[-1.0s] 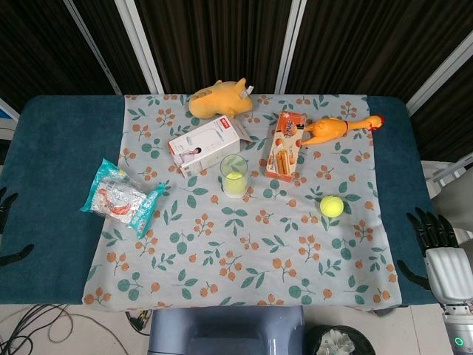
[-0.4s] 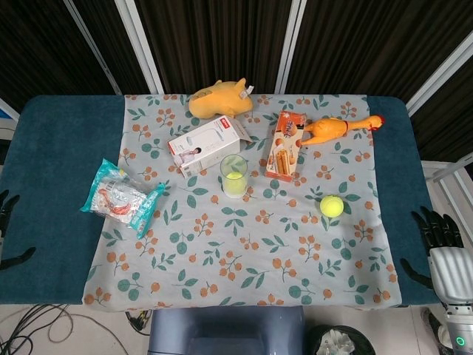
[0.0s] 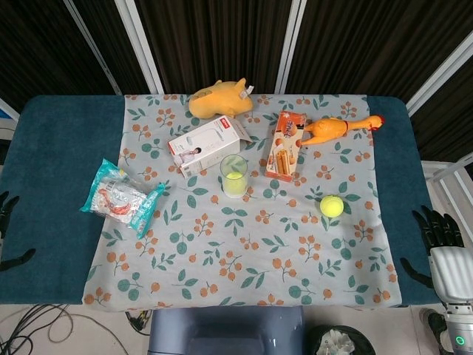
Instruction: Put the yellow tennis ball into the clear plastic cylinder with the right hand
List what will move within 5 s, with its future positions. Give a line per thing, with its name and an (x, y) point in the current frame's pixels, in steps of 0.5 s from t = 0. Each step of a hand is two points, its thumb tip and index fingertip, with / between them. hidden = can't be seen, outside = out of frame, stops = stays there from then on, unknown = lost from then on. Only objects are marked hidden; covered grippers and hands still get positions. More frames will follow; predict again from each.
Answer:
yellow tennis ball: (331, 206) (331, 206) (331, 206) (331, 206) (331, 206) (329, 206) (328, 193) (296, 161) (248, 154) (234, 162) (231, 173)
left robot hand: (35, 250)/(18, 197) (33, 249)/(16, 196) (31, 247)/(13, 194) (29, 245)/(10, 192) (29, 245)/(10, 192) (29, 244)/(8, 191) (28, 244)/(8, 191) (28, 244)/(8, 191) (28, 243)/(7, 191) stops
right robot hand: (401, 258)/(412, 212) (380, 251)/(388, 200) (350, 232)/(353, 183) (339, 226)/(339, 183) (330, 224)/(329, 192) (326, 218)/(325, 194) (325, 206)/(324, 181) (293, 175)/(292, 147) (246, 169)/(242, 140) (233, 176)/(229, 147) (242, 183)/(236, 143)

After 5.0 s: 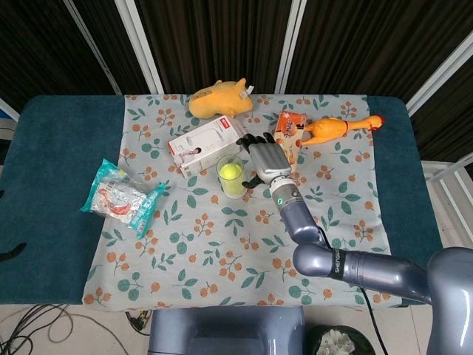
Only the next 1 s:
right robot hand: (242, 183)/(236, 143) (288, 175)/(280, 131) (358, 218)/(355, 173)

